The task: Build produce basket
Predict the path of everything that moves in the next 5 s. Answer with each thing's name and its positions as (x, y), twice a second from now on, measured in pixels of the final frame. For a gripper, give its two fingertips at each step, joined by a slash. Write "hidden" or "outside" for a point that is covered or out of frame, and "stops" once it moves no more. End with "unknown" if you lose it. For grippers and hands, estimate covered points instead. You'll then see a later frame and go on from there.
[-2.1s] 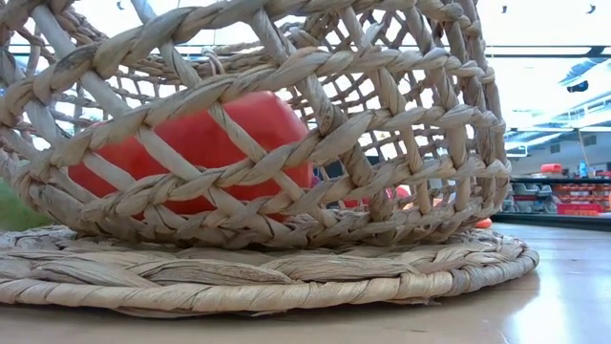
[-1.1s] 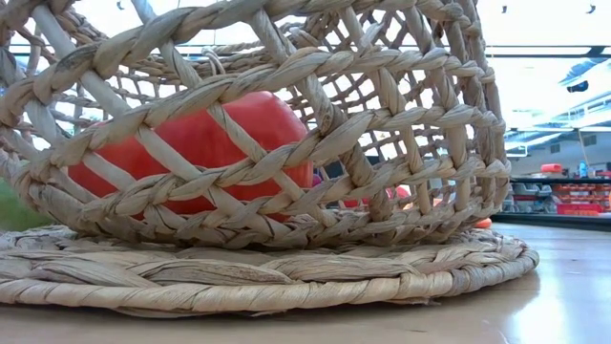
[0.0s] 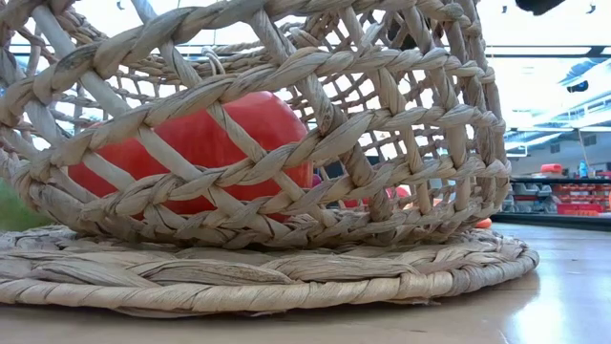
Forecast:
watermelon slice: (453, 212) (453, 212) (453, 212) (453, 212) (453, 212) (453, 212) (449, 212) (432, 201) (411, 93) hidden hidden
left gripper: outside outside outside outside outside (189, 57)/(221, 50) (197, 52)/(235, 44) (208, 44)/(254, 40) (215, 44)/(255, 39) (217, 44)/(250, 34) (215, 44)/(241, 34)
right gripper: (399, 50)/(449, 43) (402, 99)/(460, 97) (406, 124)/(469, 124) (405, 148)/(471, 148) (403, 172)/(466, 172) (401, 191)/(463, 191) (411, 196)/(449, 196) (411, 186)/(441, 186) (391, 82)/(430, 82) outside outside

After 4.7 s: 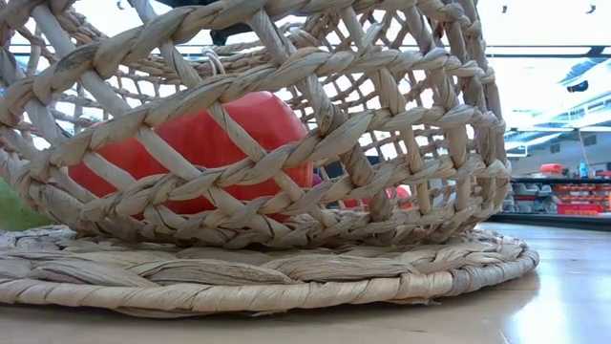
watermelon slice: hidden hidden (277, 115) (351, 148) stops
orange: hidden hidden hidden hidden hidden hidden hidden hidden (605, 203) (596, 188) (588, 174)
left gripper: (216, 44)/(246, 31) (215, 44)/(237, 36) (214, 45)/(227, 41) (214, 45)/(223, 43) (216, 43)/(224, 41) (221, 43)/(231, 42) outside outside outside outside outside

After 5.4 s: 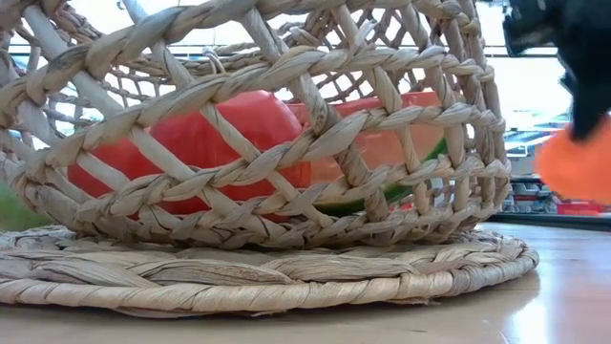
watermelon slice: (351, 151) (351, 151) (351, 151) (356, 147) (367, 136) (374, 129) stops
orange: (580, 162) (479, 10) hidden hidden hidden (405, 183) stops
white and green stalk vegetable: hidden hidden hidden hidden hidden hidden hidden hidden hidden (598, 214) (562, 121)
right gripper: (577, 141)/(609, 134) outside outside outside outside (430, 19)/(531, 48) outside outside outside outside (533, 94)/(573, 86)

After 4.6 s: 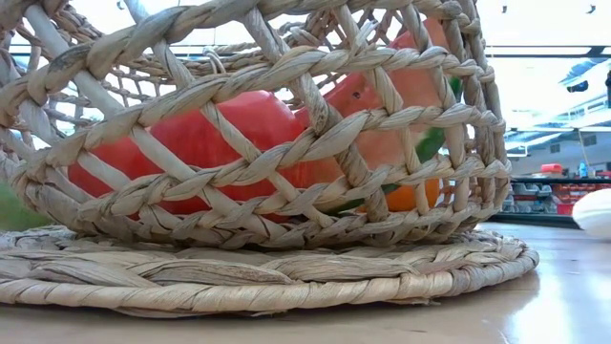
white and green stalk vegetable: (598, 214) (554, 97) (559, 10) (592, 2) (569, 5) (530, 11) hidden hidden (212, 66) (201, 65) (204, 65)

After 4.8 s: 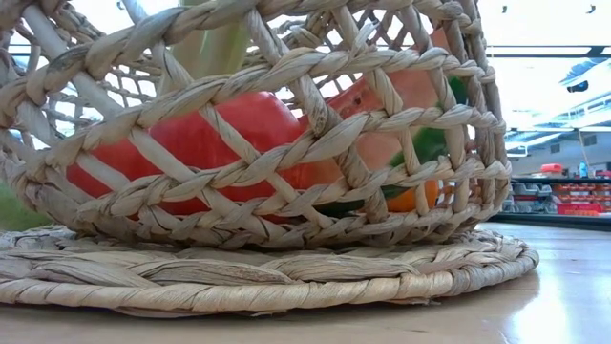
green pear: (19, 199) (19, 199) (19, 199) (19, 199) (19, 199) (19, 199) (19, 199) (19, 199) (19, 199) (23, 200) (35, 201)
left gripper: outside outside outside outside outside outside (0, 121)/(30, 117) (0, 162)/(53, 158) (0, 184)/(71, 180) (0, 198)/(72, 193) (5, 195)/(70, 193)
right gripper: outside outside (555, 60)/(602, 41) (557, 125)/(603, 120) (559, 189)/(603, 199) (556, 182)/(599, 194) (555, 179)/(596, 190) (564, 182)/(603, 191) (574, 180)/(609, 188) (572, 172)/(609, 182) (571, 171)/(609, 181)

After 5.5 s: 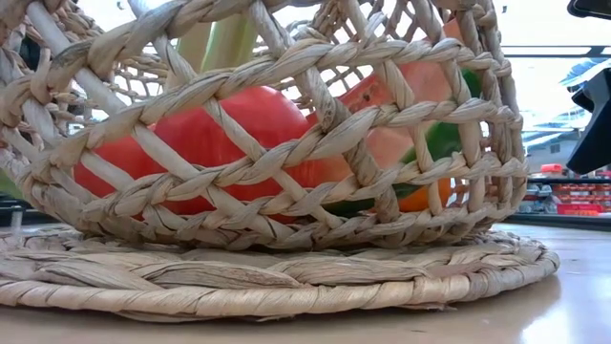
green pear: (25, 170) (103, 8) hidden hidden hidden (158, 105) stops
left gripper: (0, 161)/(57, 161) (74, 2)/(132, 0) outside outside outside outside outside outside outside outside outside
right gripper: (570, 171)/(609, 181) (571, 171)/(609, 181) (574, 170)/(609, 180) outside outside outside outside (598, 159)/(609, 168) outside outside outside

